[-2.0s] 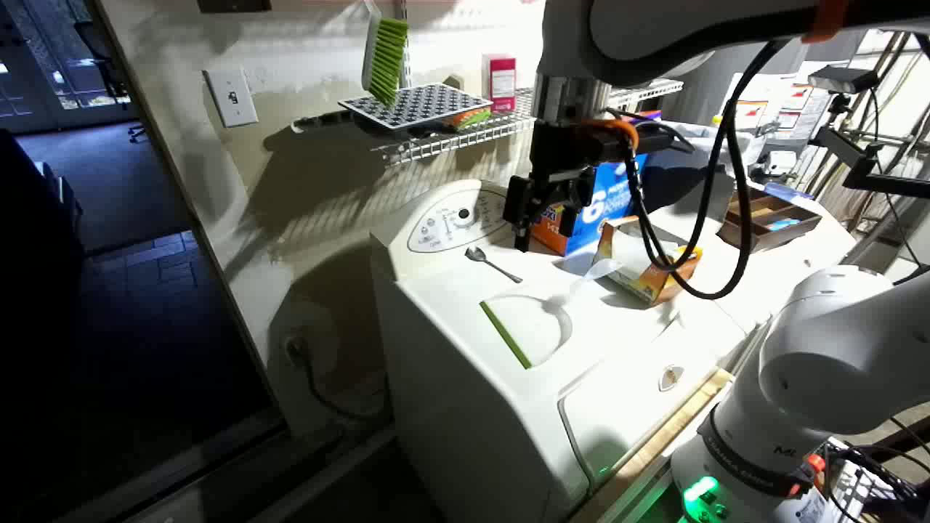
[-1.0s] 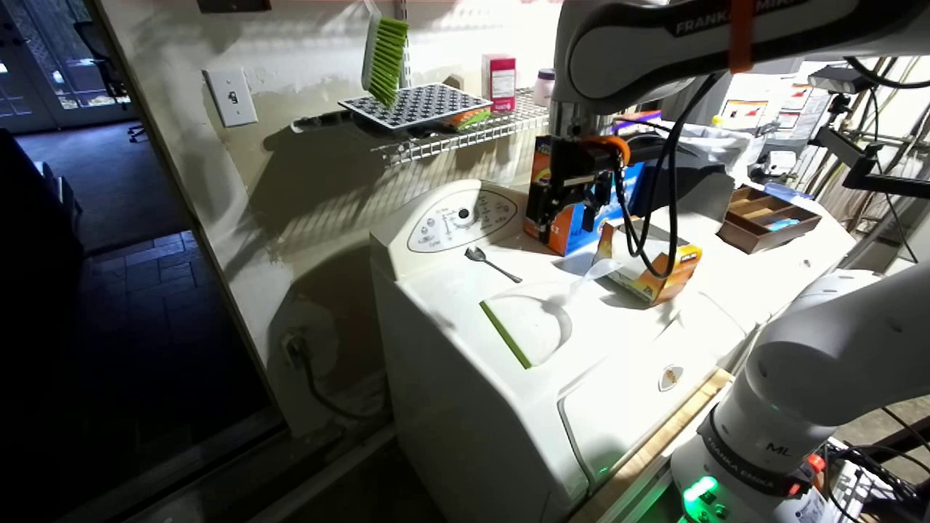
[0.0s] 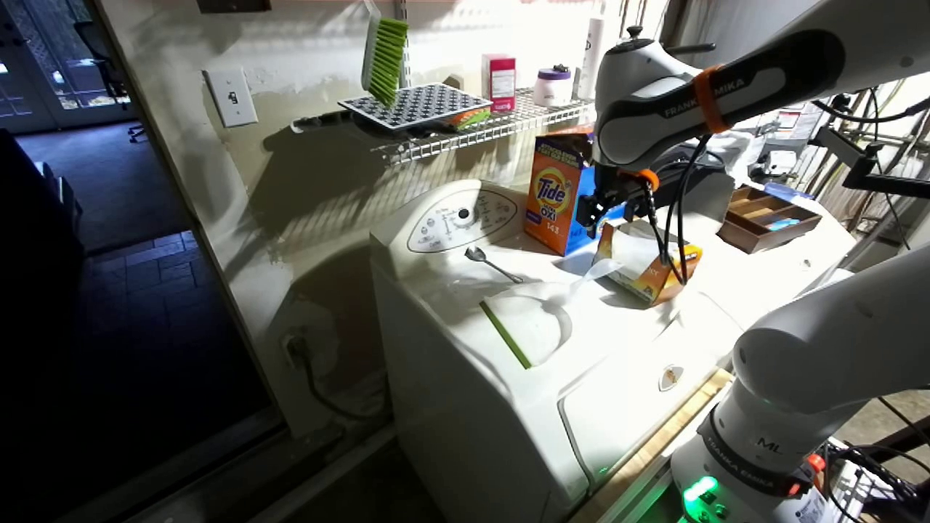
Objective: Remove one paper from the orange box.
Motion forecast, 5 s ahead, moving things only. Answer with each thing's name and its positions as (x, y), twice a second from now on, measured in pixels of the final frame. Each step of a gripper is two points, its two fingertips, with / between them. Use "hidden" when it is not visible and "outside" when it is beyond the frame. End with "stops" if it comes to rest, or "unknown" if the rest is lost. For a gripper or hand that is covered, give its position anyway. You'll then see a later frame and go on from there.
white paper sheet: (636, 254) (636, 254) (636, 254) (636, 254) (636, 254) (636, 247) (640, 225) (630, 203) (598, 208) (571, 225) (570, 230)
gripper: (627, 220)/(593, 235) (637, 224)/(603, 239) (650, 236)/(616, 249) (651, 241)/(625, 250) (639, 239)/(630, 242) (636, 228)/(635, 228) (643, 199)/(643, 199) (630, 180)/(629, 180) (594, 181)/(593, 181) (571, 198)/(570, 198) (568, 198)/(555, 199)

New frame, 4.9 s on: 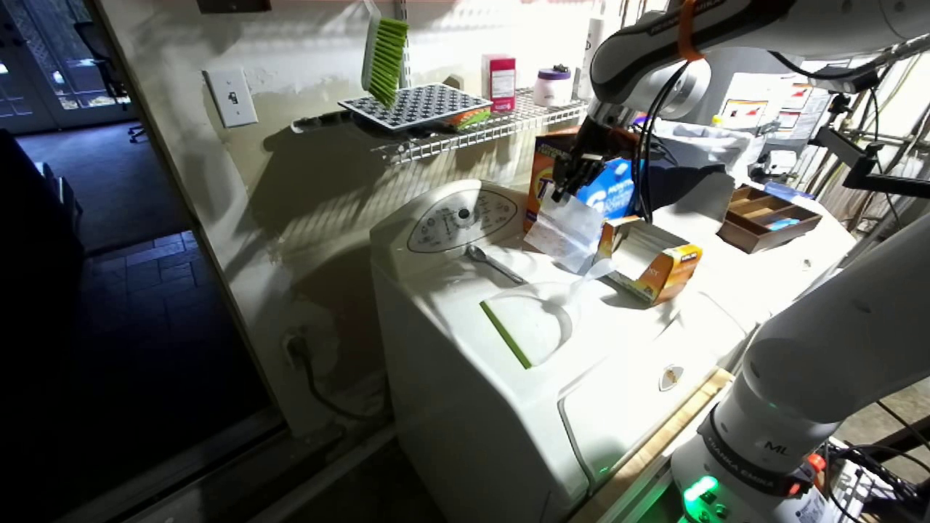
white paper sheet: (565, 231) (583, 228) (590, 225) (595, 228) (587, 219) (579, 218) (574, 223) (571, 227) (574, 232) (598, 235) (621, 238)
gripper: (567, 201)/(557, 201) (577, 202)/(555, 205) (586, 200)/(561, 206) (586, 205)/(562, 216) (580, 186)/(557, 203) (576, 189)/(553, 210) (571, 169)/(547, 195) (570, 176)/(546, 203) (566, 208)/(547, 229) (594, 215)/(575, 226) (615, 215)/(593, 217)

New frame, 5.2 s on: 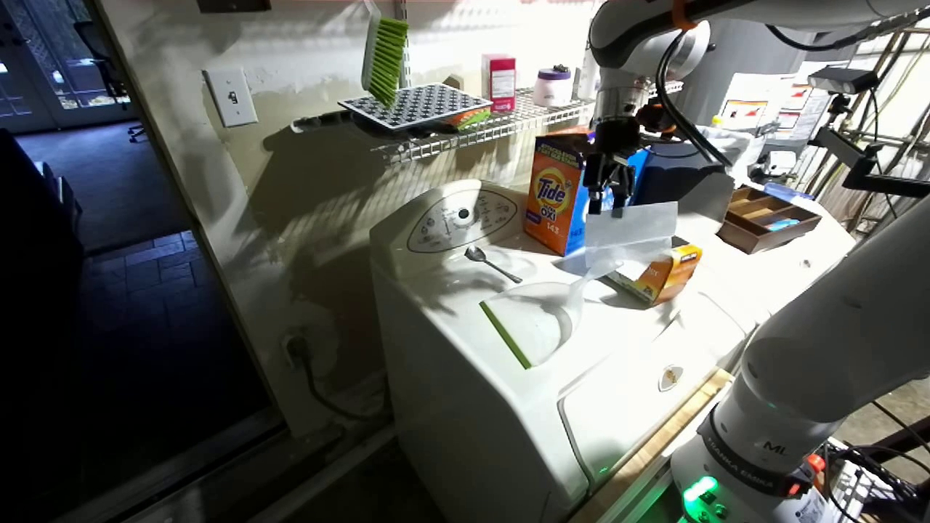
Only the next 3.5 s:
white paper sheet: (631, 240) (623, 247) (616, 255) (605, 261) (585, 259) (586, 258) (586, 260) (584, 266)
gripper: (619, 218)/(597, 215) (631, 218)/(610, 208) (623, 226)/(602, 216) (588, 238)/(568, 242) (578, 237)/(560, 251) (590, 234)/(575, 257) (593, 221)/(578, 250) (594, 211)/(575, 238)

